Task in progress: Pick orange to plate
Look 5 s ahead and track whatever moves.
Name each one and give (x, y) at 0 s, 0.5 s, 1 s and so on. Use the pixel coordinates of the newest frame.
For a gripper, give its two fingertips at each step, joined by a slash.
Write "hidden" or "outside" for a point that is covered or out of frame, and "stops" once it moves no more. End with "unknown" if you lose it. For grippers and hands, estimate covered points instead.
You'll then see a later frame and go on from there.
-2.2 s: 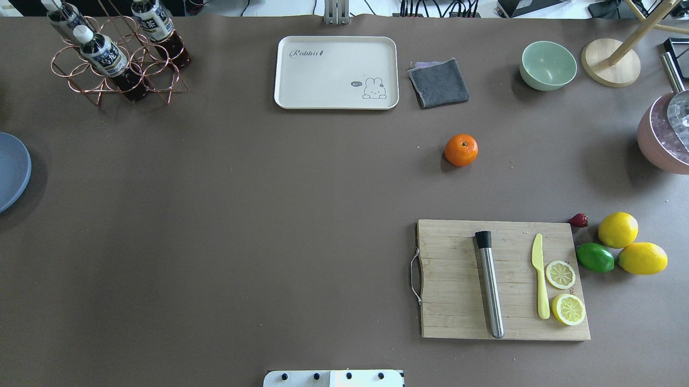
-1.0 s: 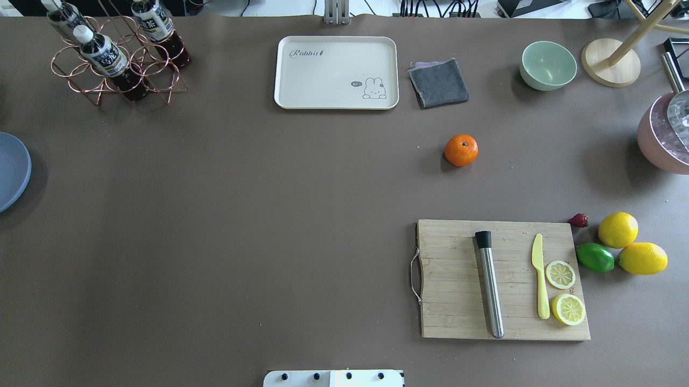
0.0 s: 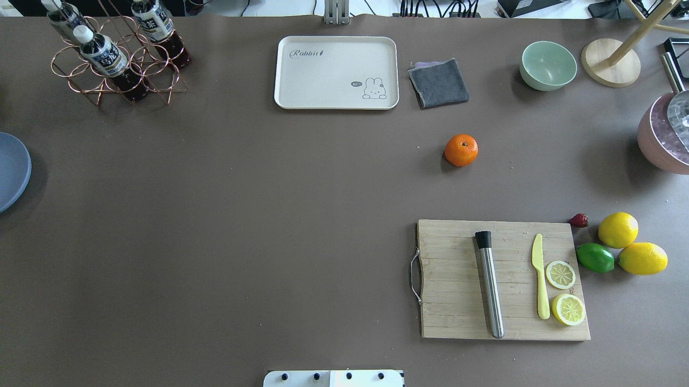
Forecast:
blue plate: (0, 177) (0, 177) (0, 177) (0, 177) (9, 171) (22, 162) (34, 153) (171, 146) (268, 165) (295, 180) (322, 195)
robot's left gripper: outside outside outside outside outside outside outside/(1, 143) (123, 151)/(124, 151) (232, 180)/(234, 179) (283, 206)/(285, 205) (287, 210)/(289, 210)
robot's right gripper: outside outside outside outside outside outside outside (657, 152)/outside (595, 146)/(631, 138) (525, 151)/(561, 143) (467, 159)/(504, 154)

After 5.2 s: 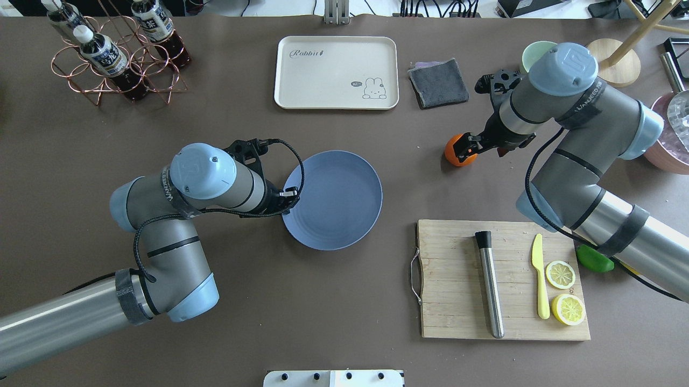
orange: (461, 149) (461, 149) (461, 149) (433, 149) (404, 150) (373, 178) (338, 210) stops
robot's left gripper: (285, 210)/(287, 209) (276, 210)/(296, 204) (274, 210)/(301, 202) (274, 207)/(301, 199) (225, 185)/(253, 177) (184, 167)/(213, 161) (181, 166)/(212, 159) (180, 167)/(213, 159) (118, 142)/(156, 142) outside/(40, 132) outside
robot's right gripper: (460, 158)/(497, 153) (447, 151)/(484, 146) (445, 147)/(480, 143) (438, 144)/(466, 142) (378, 151)/(407, 151) (327, 194)/(358, 194) (320, 207)/(351, 208) (315, 198)/(355, 199) (406, 160)/(446, 161) (591, 139)/(628, 134) outside

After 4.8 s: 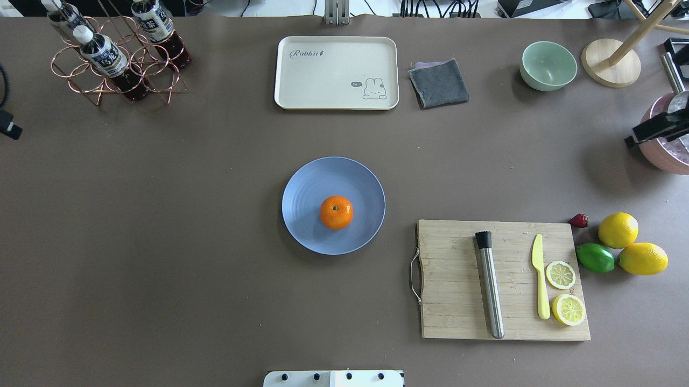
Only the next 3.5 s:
robot's right gripper: (686, 155)/outside outside outside outside outside outside outside outside

